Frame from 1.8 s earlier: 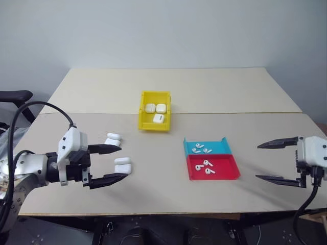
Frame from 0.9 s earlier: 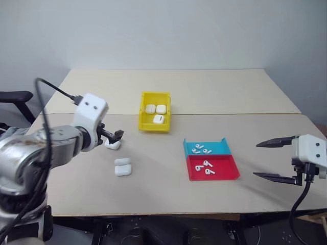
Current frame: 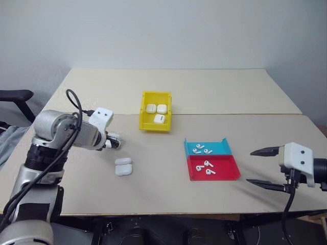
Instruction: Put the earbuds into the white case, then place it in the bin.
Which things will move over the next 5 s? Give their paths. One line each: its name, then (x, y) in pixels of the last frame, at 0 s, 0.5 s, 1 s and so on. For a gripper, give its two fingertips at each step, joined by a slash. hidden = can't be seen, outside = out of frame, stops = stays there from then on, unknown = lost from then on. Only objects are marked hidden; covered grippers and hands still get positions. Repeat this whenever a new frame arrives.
white earbud charging case: (113, 141) (113, 141) (114, 141) (115, 141) (117, 124) (147, 118) (168, 140) (166, 155) (164, 156) stops
left gripper: (99, 140)/(118, 146) (101, 143)/(119, 147) (104, 144)/(121, 147) (107, 143)/(122, 146) (110, 126)/(125, 129) (140, 114)/(157, 126) (162, 131)/(179, 150) (162, 145)/(176, 165) (160, 147)/(174, 167) stops
right gripper: (250, 154)/(246, 180) (251, 156)/(246, 180) (253, 155)/(246, 179) (254, 153)/(246, 177) (255, 150)/(247, 174) (247, 146)/(245, 172) (227, 151)/(228, 175) (213, 160)/(214, 178) (209, 164)/(210, 177) (208, 166)/(209, 176) (208, 167)/(209, 176)

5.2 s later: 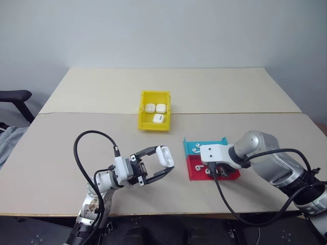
white earbud charging case: (165, 157) (165, 157) (165, 157) (165, 157) (174, 138) (178, 137) (179, 139) (180, 141) (174, 149) (167, 158) (163, 165)
white earbud: (209, 171) (209, 171) (209, 171) (209, 171) (214, 120) (209, 104) (196, 117) (183, 131) (177, 140) (169, 150) (164, 158)
left gripper: (161, 148)/(174, 167) (161, 148)/(174, 166) (161, 148)/(174, 166) (161, 148)/(175, 166) (169, 129)/(187, 151) (173, 127)/(192, 151) (175, 129)/(192, 154) (177, 131)/(193, 157) (171, 138)/(185, 163) (165, 147)/(175, 171) (161, 154)/(170, 176)
right gripper: (208, 167)/(209, 176) (208, 168)/(208, 175) (208, 169)/(208, 174) (208, 169)/(208, 174) (213, 116)/(211, 124) (208, 98)/(204, 108) (194, 111)/(192, 122) (181, 125)/(180, 136) (189, 128)/(190, 140) (201, 131)/(202, 143) (206, 135)/(209, 146)

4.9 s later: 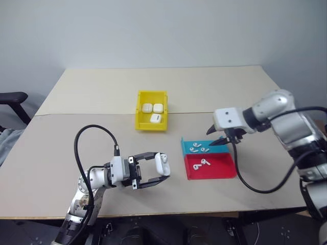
white earbud charging case: (162, 164) (163, 166) (164, 166) (164, 166) (163, 166) (163, 165) (164, 165) (171, 150) (185, 131) stops
white earbud: (164, 158) (164, 159) (165, 160) (165, 159) (165, 159) (165, 159) (165, 158) (172, 143) (188, 124) (190, 124) (190, 125)
white earbud: (207, 151) (207, 151) (207, 151) (206, 151) (205, 151) (205, 151) (206, 151) (205, 125) (218, 113) (197, 128) (195, 134)
left gripper: (160, 154)/(170, 176) (161, 155)/(171, 177) (162, 156)/(172, 177) (162, 156)/(172, 177) (161, 155)/(172, 176) (161, 155)/(172, 176) (162, 155)/(172, 176) (166, 139)/(179, 161) (181, 121)/(198, 145) (183, 121)/(200, 146) (183, 121)/(200, 148)
right gripper: (206, 134)/(209, 145) (205, 140)/(207, 150) (204, 143)/(206, 152) (204, 146)/(206, 153) (204, 147)/(206, 154) (204, 148)/(205, 154) (205, 149)/(205, 154) (205, 120)/(205, 128) (218, 107)/(214, 119) (198, 121)/(194, 133) (196, 129)/(192, 140)

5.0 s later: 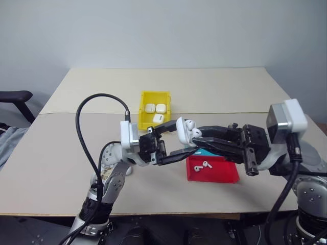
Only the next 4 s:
white earbud charging case: (187, 132) (185, 132) (193, 140) (195, 142) (192, 134) (171, 86) (156, 107) (151, 115) (150, 116)
white earbud: (190, 125) (188, 125) (196, 135) hidden hidden hidden hidden hidden hidden
white earbud: (195, 134) (191, 138) (199, 145) hidden hidden hidden hidden hidden hidden
left gripper: (183, 121)/(200, 148) (180, 122)/(195, 149) (191, 129)/(202, 154) (193, 131)/(202, 155) (189, 123)/(199, 146) (163, 81)/(179, 93) (149, 103)/(165, 111) (147, 105)/(162, 121) (130, 134)/(139, 157)
right gripper: (196, 129)/(192, 140) (192, 130)/(189, 150) (192, 127)/(191, 133) (183, 138)/(183, 141) (189, 131)/(189, 133) (204, 117)/(204, 119) (204, 125)/(204, 127) (224, 141)/(224, 143) (244, 154)/(244, 155)

